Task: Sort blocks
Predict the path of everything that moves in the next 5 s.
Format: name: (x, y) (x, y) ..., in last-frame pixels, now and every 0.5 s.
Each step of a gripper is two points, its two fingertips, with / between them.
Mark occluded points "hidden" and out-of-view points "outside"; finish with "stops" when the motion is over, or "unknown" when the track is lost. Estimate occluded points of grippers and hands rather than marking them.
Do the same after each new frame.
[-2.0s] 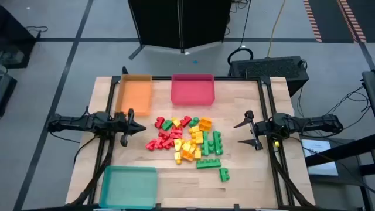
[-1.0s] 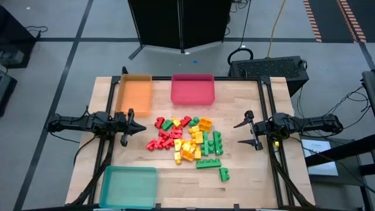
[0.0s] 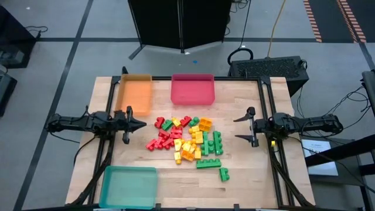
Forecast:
red block: (151, 145) (151, 145) (151, 145) (151, 145) (151, 145) (151, 145) hidden hidden hidden hidden (168, 114)
robot's left gripper: (147, 124)/(147, 124) (137, 113)/(137, 113) (133, 101)/(133, 101) (130, 98)/(130, 98) (147, 98)/(147, 98) (162, 134)/(164, 141) (148, 131)/(154, 139) (148, 141)/(153, 149) (148, 142)/(152, 148) (149, 144)/(153, 148) (168, 112)/(171, 116)
robot's right gripper: (235, 135)/(233, 122) (234, 132)/(234, 119) (240, 122)/(237, 112) (244, 108)/(243, 101) (257, 103)/(253, 95) (243, 110)/(243, 102) (239, 113)/(239, 105) (238, 114)/(239, 106) stops

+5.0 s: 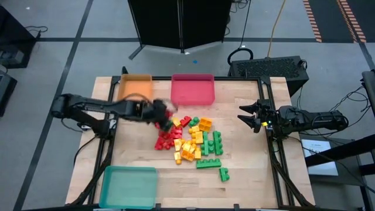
red block: (168, 114) (178, 84) (193, 96) (197, 98) stops
small green block: (224, 174) (224, 174) (224, 174) (224, 174) (224, 174) hidden hidden hidden (207, 156) (186, 129) (182, 123)
robot's left gripper: (168, 112)/(171, 116) (178, 87)/(182, 89) (182, 83)/(192, 91) (185, 102)/(192, 112) (155, 106)/(163, 120) (136, 118)/(145, 132) (133, 124)/(144, 136) (136, 129)/(145, 139) (143, 120)/(149, 129) (155, 114)/(155, 127) (166, 122)/(164, 131)
robot's right gripper: (237, 116)/(239, 108) (237, 116)/(239, 108) (236, 120)/(237, 112) (230, 141)/(232, 133) (228, 165)/(234, 157) (216, 174)/(225, 167) (220, 178)/(230, 171) (221, 178)/(226, 175) (204, 155)/(208, 150) (180, 132)/(184, 126) (177, 128)/(180, 121)

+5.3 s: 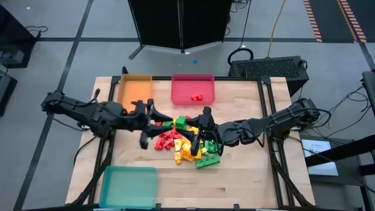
small green block: (181, 123) (181, 122) (181, 122) (181, 123) (177, 125) (165, 131) (153, 137) (140, 148) (129, 174) (128, 184) (122, 176)
robot's left gripper: (174, 119)/(173, 127) (176, 116)/(175, 129) (181, 117)/(180, 131) (185, 114)/(182, 128) (189, 120)/(185, 134) (189, 123)/(186, 130) (177, 116)/(174, 125) (143, 150)/(142, 157) (132, 172)/(132, 180) (129, 182)/(127, 194) (143, 145)/(149, 153)
robot's right gripper: (177, 128)/(180, 121) (177, 128)/(180, 121) (176, 127)/(179, 120) (176, 128)/(179, 121) (176, 128)/(179, 121) (176, 129)/(179, 121) (176, 133)/(180, 122) (184, 139)/(188, 129) (185, 139)/(189, 129) (185, 139)/(190, 129) (194, 133)/(199, 123)

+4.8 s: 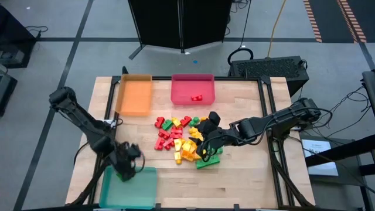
red block: (159, 144) (159, 144) (159, 144) hidden hidden (182, 86) (185, 91) (187, 96) hidden (187, 96) (187, 96)
robot's left gripper: (136, 159)/(139, 170) (151, 136)/(159, 143) (155, 138)/(164, 144) (156, 141)/(162, 146) (165, 136)/(170, 139) (179, 90)/(184, 92) (180, 84)/(188, 87) (199, 94)/(204, 104) (208, 111)/(208, 124) (210, 117)/(209, 129) (206, 117)/(206, 128)
robot's right gripper: (189, 137)/(194, 127) (197, 131)/(202, 122) (198, 131)/(204, 122) (198, 131)/(204, 122) (200, 128)/(206, 119) (212, 110)/(219, 102) (214, 111)/(221, 101) (215, 114)/(221, 104) (215, 117)/(221, 107) (217, 119)/(223, 109) (218, 119)/(224, 109)

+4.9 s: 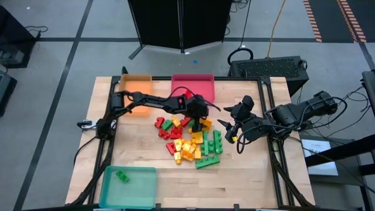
orange square block: (205, 124) (206, 124) (206, 124) (207, 123) (206, 120) (188, 99) (145, 92) hidden hidden (141, 100) (141, 100)
robot's left gripper: (207, 115)/(207, 127) (206, 119)/(206, 128) (209, 119)/(209, 125) (209, 118)/(209, 122) (209, 114)/(209, 118) (189, 93)/(190, 97) (144, 83)/(148, 87) (133, 87)/(138, 91) (146, 97)/(151, 104) (152, 109)/(160, 116) (154, 117)/(162, 123)

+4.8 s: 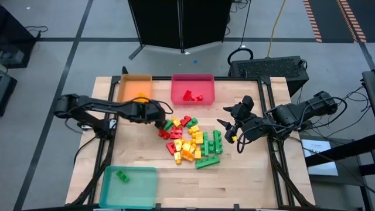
robot's left gripper: (153, 114)/(161, 119) (157, 121)/(165, 127) (161, 125)/(165, 128) (174, 101)/(179, 105) (177, 82)/(182, 85) (183, 88)/(191, 95) (169, 121)/(169, 134) (165, 128)/(165, 141) (162, 131)/(162, 142) (163, 136)/(164, 141) (165, 130)/(167, 135)

